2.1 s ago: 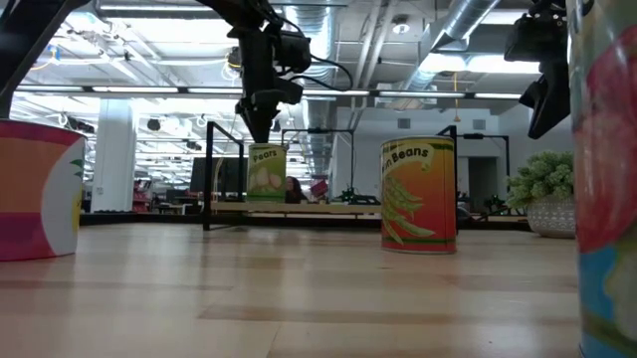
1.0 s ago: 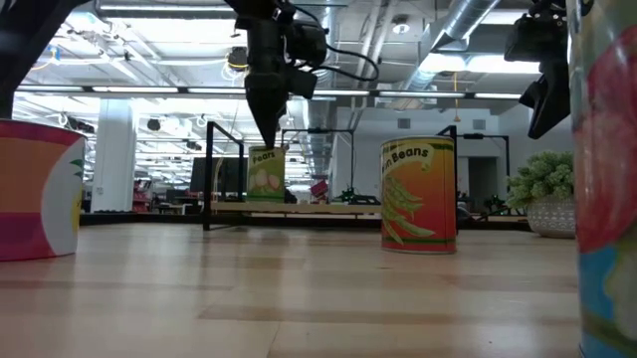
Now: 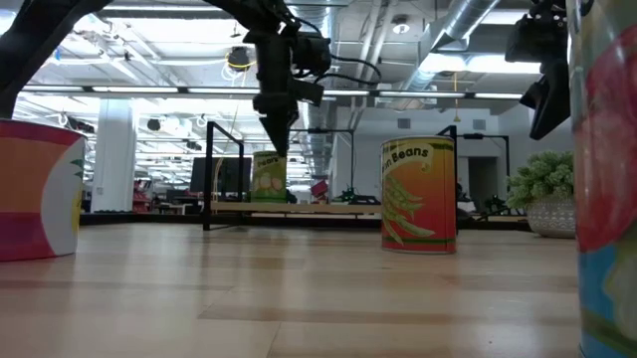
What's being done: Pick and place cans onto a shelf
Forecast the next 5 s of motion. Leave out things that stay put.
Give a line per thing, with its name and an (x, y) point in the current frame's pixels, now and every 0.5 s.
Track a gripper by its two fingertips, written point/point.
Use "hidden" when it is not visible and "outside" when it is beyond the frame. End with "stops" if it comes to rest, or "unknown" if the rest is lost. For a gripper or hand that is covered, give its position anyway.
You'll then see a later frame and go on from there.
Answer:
green pears can: (269, 177) (260, 178) (255, 178) stops
robot's left gripper: (283, 157)/(282, 157) (284, 160)/(283, 161) (280, 159)/(279, 161) (309, 112)/(308, 109) (286, 100)/(282, 98) (274, 104)/(272, 99) (229, 91)/(229, 90) (260, 76)/(260, 76) (270, 95)/(270, 94) (268, 116)/(268, 116) (273, 113)/(272, 113)
robot's right gripper: (540, 131)/(533, 137) (540, 131)/(533, 137) (540, 132)/(533, 137) (540, 132)/(533, 137) (468, 78)/(463, 87) (445, 88)/(438, 95) (424, 85)/(419, 92) (405, 91)/(400, 98) (397, 119)/(391, 126) (411, 125)/(395, 134) (406, 144)/(391, 151)

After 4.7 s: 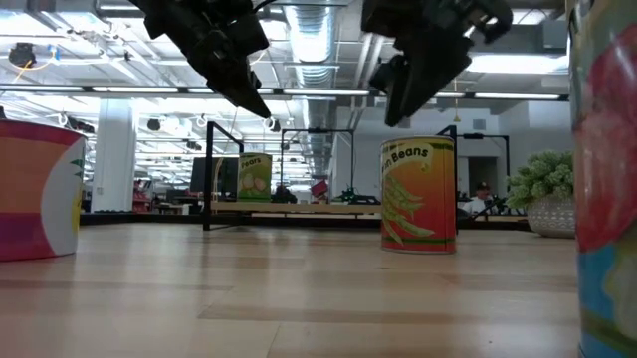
red and yellow green beans can: (418, 195) (401, 194) (404, 193) (392, 194) (352, 143) (332, 134) (326, 145) (312, 167) (310, 173) stops
robot's left gripper: (268, 116)/(268, 116) (274, 111)/(274, 111) (274, 110)/(274, 110) (272, 111)/(272, 111) (263, 119)/(263, 118) (256, 123)/(256, 123) (257, 123)/(256, 122) (254, 120)/(254, 120) (253, 121)/(253, 120) (253, 121)/(252, 121) (247, 124)/(247, 124)
robot's right gripper: (406, 116)/(390, 126) (414, 161)/(399, 167) (404, 161)/(398, 165) (384, 156)/(384, 156) (345, 98)/(345, 98) (340, 108)/(340, 108) (326, 118)/(326, 119) (312, 140)/(312, 140) (311, 146)/(311, 146) stops

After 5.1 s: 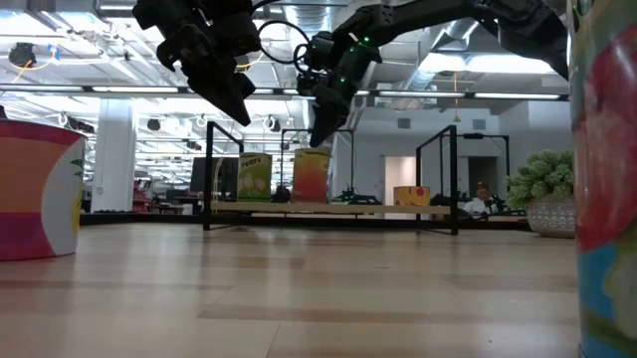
red and yellow green beans can: (311, 176) (310, 177) (310, 177) (310, 177) (309, 177) (307, 177) (306, 177) (306, 177) (304, 177) (301, 177) (297, 177)
robot's left gripper: (247, 124)/(247, 124) (247, 125)/(246, 124) (242, 127)/(241, 127) (235, 130)/(235, 130) (231, 132)/(231, 132) (229, 133)/(229, 133) stops
robot's right gripper: (309, 145)/(310, 146) (337, 138)/(338, 139) (338, 153)/(339, 155) (330, 150)/(330, 153) (328, 150)/(328, 152) (322, 148)/(323, 151) (328, 150)/(329, 153) (322, 149)/(323, 151) (326, 160)/(327, 162) (313, 156)/(314, 158) (317, 152)/(317, 155)

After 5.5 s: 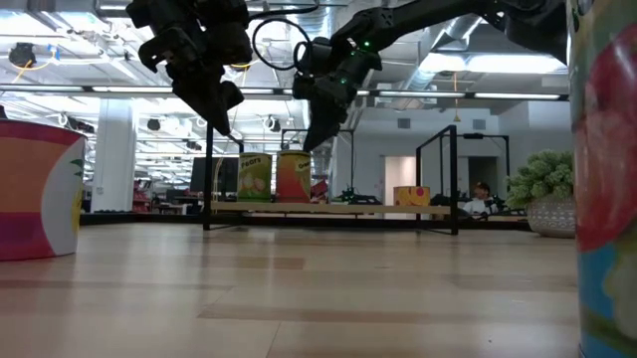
pink and orange striped can: (22, 190) (22, 190) (22, 190) (22, 190) (22, 190) (22, 190) (22, 190) (22, 190) (22, 190) (103, 191) (199, 188)
robot's left gripper: (226, 134)/(226, 134) (227, 133)/(226, 133) (227, 133)/(227, 133) (226, 134)/(225, 134) (229, 133)/(229, 133) (175, 146)/(174, 146) (154, 131)/(151, 128) (129, 137)/(105, 117) (68, 168)/(31, 148) (114, 170)/(112, 169) (267, 120)/(267, 120)
robot's right gripper: (302, 147)/(303, 150) (304, 148)/(304, 150) (306, 150)/(307, 152) (313, 146)/(314, 148) (391, 71)/(391, 76) (482, 41)/(480, 49) (524, 74)/(522, 83) (530, 101)/(526, 109) (533, 103)/(528, 111) (528, 105)/(524, 112) (515, 110)/(511, 115)

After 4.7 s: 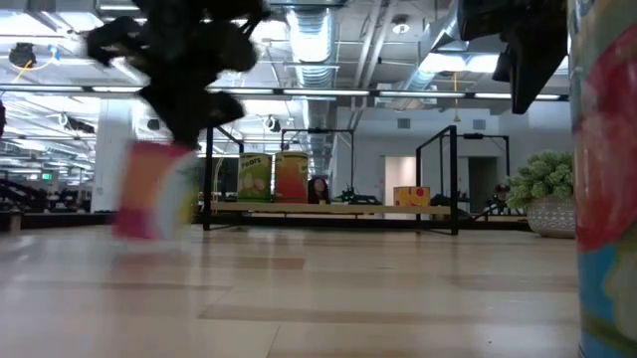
pink and orange striped can: (156, 191) (227, 186) (299, 182) (340, 179) (337, 180) stops
robot's left gripper: (190, 160)/(190, 160) (304, 116)/(304, 116) (352, 143)/(352, 143) (342, 162)/(342, 162) (337, 164)/(337, 164) (336, 154)/(335, 155) (330, 94)/(328, 90) (264, 114)/(259, 105) (268, 152)/(261, 145) (371, 136)/(362, 131) (389, 71)/(373, 62)
robot's right gripper: (523, 107)/(519, 113) (506, 112)/(503, 117) (503, 113)/(500, 117) (503, 113)/(499, 117) (504, 113)/(500, 117) (504, 113)/(500, 117) (548, 104)/(540, 109) outside outside outside outside

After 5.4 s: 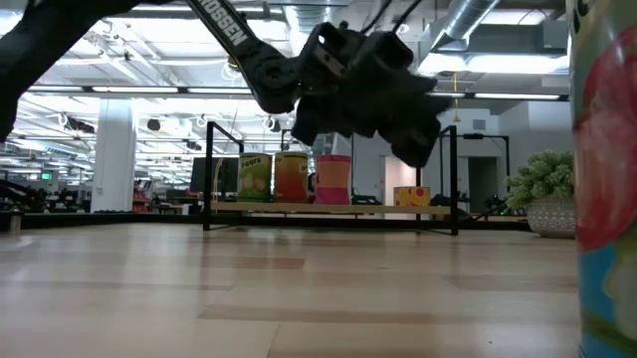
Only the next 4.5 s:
robot's left gripper: (449, 97)/(435, 83) (449, 153)/(437, 140) (458, 144)/(448, 132) (401, 205)/(393, 198) (361, 213)/(352, 207) (361, 213)/(353, 206) (369, 214)/(361, 209) (377, 214)/(371, 209) (345, 228)/(338, 223) (340, 224)/(331, 218)
robot's right gripper: outside outside outside outside (600, 205)/(598, 203) outside outside outside outside outside

